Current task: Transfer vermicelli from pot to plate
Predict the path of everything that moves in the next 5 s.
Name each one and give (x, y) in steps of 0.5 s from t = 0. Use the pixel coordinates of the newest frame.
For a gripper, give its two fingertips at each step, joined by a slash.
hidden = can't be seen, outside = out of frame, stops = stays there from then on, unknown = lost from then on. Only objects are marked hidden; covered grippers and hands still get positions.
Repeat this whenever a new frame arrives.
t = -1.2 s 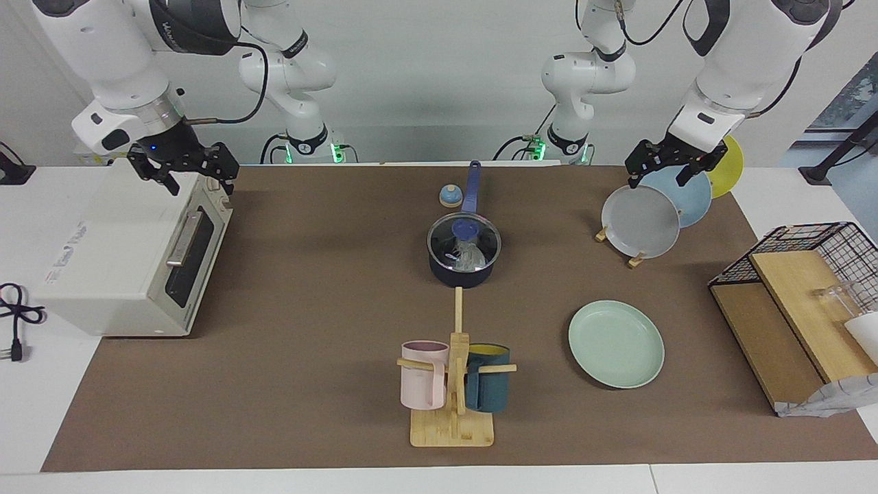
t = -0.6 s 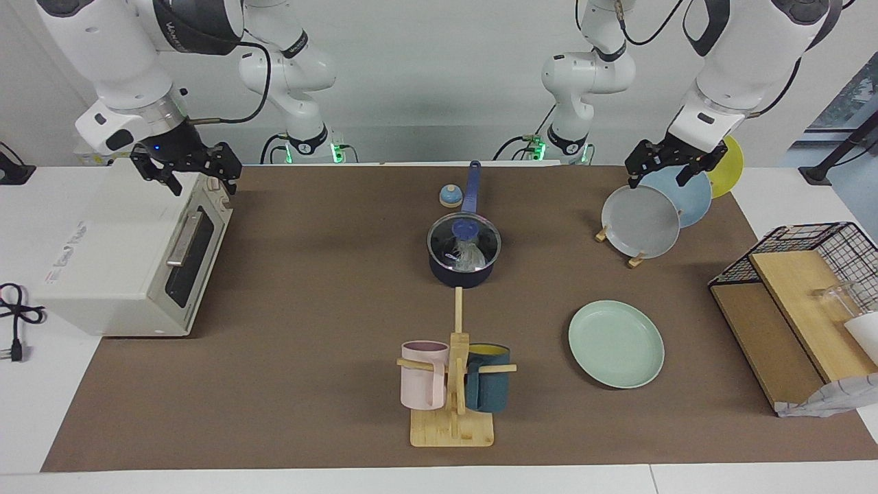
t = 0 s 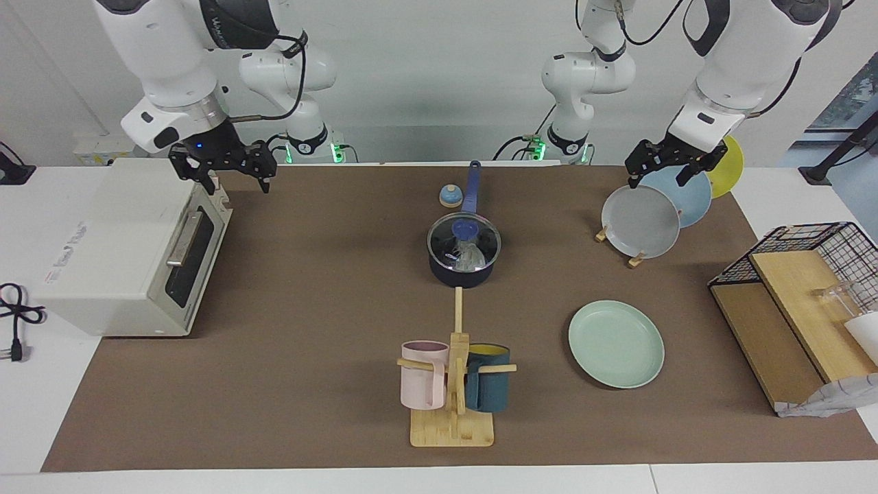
glass lid with blue knob: (464, 242) (464, 242) (464, 242) (464, 242) (464, 242) (464, 242) (458, 245) (434, 257) (370, 288) (311, 316) (307, 321)
robot's left gripper: (635, 185)/(680, 182) (635, 185)/(680, 182) (635, 185)/(680, 182) (635, 185)/(680, 182) (636, 185)/(680, 182) (636, 185)/(680, 182) (636, 185)/(680, 182) (636, 185)/(680, 182) (582, 191)/(625, 187) (460, 224)/(499, 225) (449, 250)/(485, 250)
robot's right gripper: (216, 192)/(266, 190) (331, 198)/(377, 198) (420, 213)/(463, 214) (448, 223)/(489, 226) (451, 228)/(489, 230) (452, 231)/(479, 233) (452, 231)/(478, 233) (424, 242)/(452, 242) (349, 276)/(379, 271) (289, 310)/(319, 302) (289, 313)/(316, 306)

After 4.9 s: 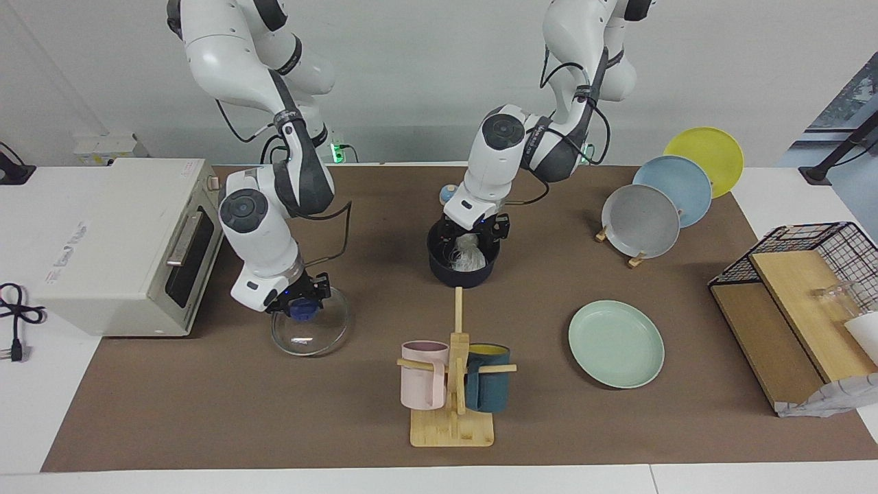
white vermicelli bundle: (468, 254) (468, 254) (468, 254) (462, 255) (480, 251) (561, 253) (628, 303) (620, 340) (620, 350) stops
robot's left gripper: (449, 248)/(486, 248) (447, 250)/(483, 250) (441, 250)/(474, 250) (453, 254)/(461, 253) (466, 235)/(474, 235) (560, 235)/(568, 234) (627, 294)/(635, 294) (619, 328)/(626, 328) (614, 330)/(636, 330) (639, 254)/(682, 252) (638, 182)/(681, 180)
robot's right gripper: (291, 314)/(319, 306) (289, 315)/(319, 307) (270, 301)/(311, 291) (233, 230)/(282, 225) (205, 186)/(254, 186) (194, 186)/(242, 185) (192, 187)/(241, 187) (185, 186)/(235, 186) stops

